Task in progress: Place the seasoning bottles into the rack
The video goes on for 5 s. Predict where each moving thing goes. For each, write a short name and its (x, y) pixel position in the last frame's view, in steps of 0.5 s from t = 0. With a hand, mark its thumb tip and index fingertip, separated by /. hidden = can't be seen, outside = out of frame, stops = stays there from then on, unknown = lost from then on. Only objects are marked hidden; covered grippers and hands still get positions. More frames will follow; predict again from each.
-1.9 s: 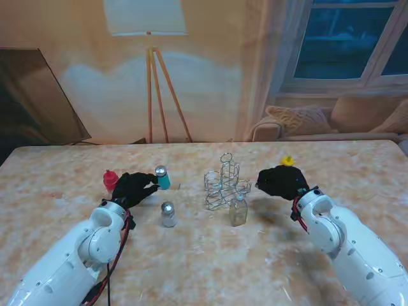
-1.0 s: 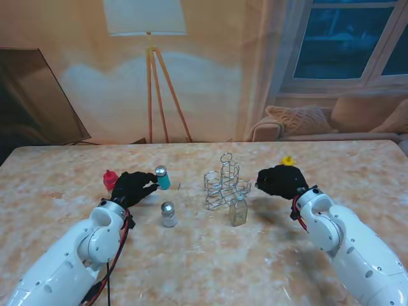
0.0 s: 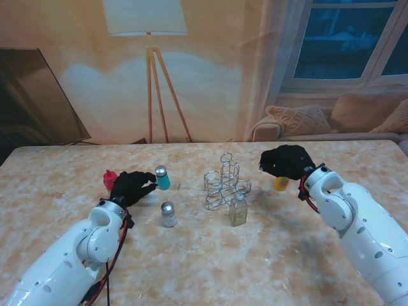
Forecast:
yellow squeeze bottle: (284, 174) (284, 174) (284, 174) (284, 174) (284, 174) (284, 175) (285, 177) (286, 178) (281, 169) (264, 152) (250, 144)
right hand: (260, 168)/(261, 162) (270, 164)/(267, 152) (279, 171)/(276, 149) (281, 175)/(279, 152) (281, 179)/(279, 157) (283, 181)/(279, 162) (284, 182)/(279, 168) (285, 183)/(279, 170) (282, 175)/(274, 161) (266, 159)/(257, 145) (252, 150)/(244, 136)

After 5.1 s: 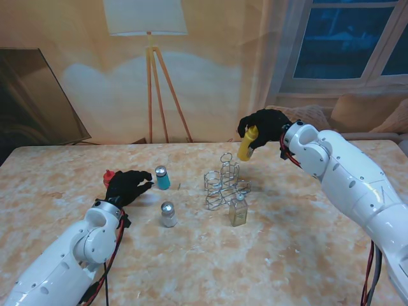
yellow squeeze bottle: (248, 143) (241, 144) (235, 148) (231, 153) (230, 157) (230, 161) (230, 165) (231, 168) (230, 171) stops
right hand: (250, 149)/(242, 135) (242, 151)/(233, 138) (237, 155)/(227, 142) (234, 159)/(223, 147) (233, 162)/(222, 151) (233, 165)/(221, 153) (232, 166)/(220, 156) (231, 167)/(220, 158) (230, 166)/(219, 156) (231, 163)/(221, 153) (240, 171)/(230, 160)

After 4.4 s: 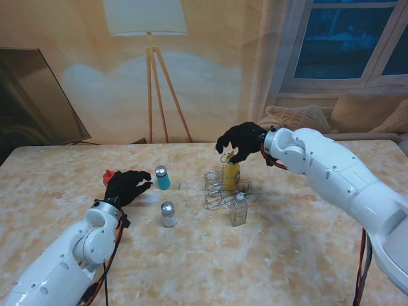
right hand: (229, 162)/(220, 152) (239, 169)/(229, 158) (248, 177)/(238, 165) (251, 190)/(239, 178) (247, 203)/(232, 189) (244, 211)/(229, 197) (244, 215)/(228, 201) stops

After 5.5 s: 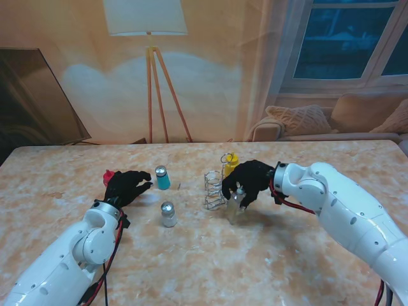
square clear glass bottle: (237, 206) (235, 193) (233, 191) stops
right hand: (242, 207)/(228, 198) (239, 197)/(226, 188) (237, 193)/(225, 184) (236, 193)/(225, 184) stops

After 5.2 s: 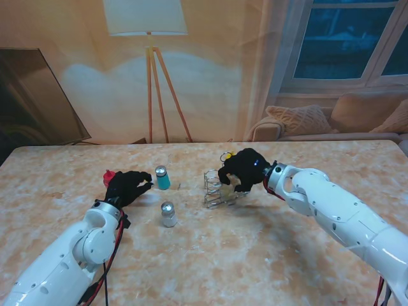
right hand: (235, 190)/(227, 184) (237, 191)/(229, 185) (236, 191)/(229, 185) (233, 191)/(227, 185) (232, 189)/(225, 181) (236, 186)/(231, 178) (244, 185)/(240, 176) (249, 187)/(249, 179) (252, 189)/(253, 182) stops

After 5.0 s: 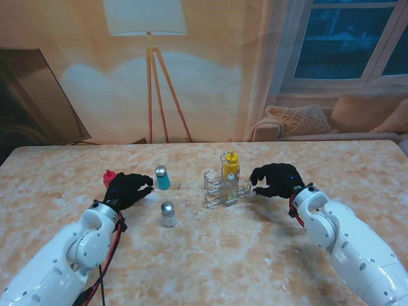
white shaker with silver cap: (168, 214) (168, 214) (168, 214) (168, 214) (168, 214) (168, 215) (168, 215) (169, 217) (171, 216) (178, 208) (187, 200)
left hand: (153, 189)/(152, 184) (159, 194)/(159, 186) (165, 201)/(167, 190) (165, 213)/(175, 196) (164, 220)/(179, 203) (165, 222)/(180, 210) (165, 221)/(177, 214) (166, 219)/(177, 214) (169, 217)/(179, 212) (176, 209)/(186, 205) (185, 201)/(194, 196)

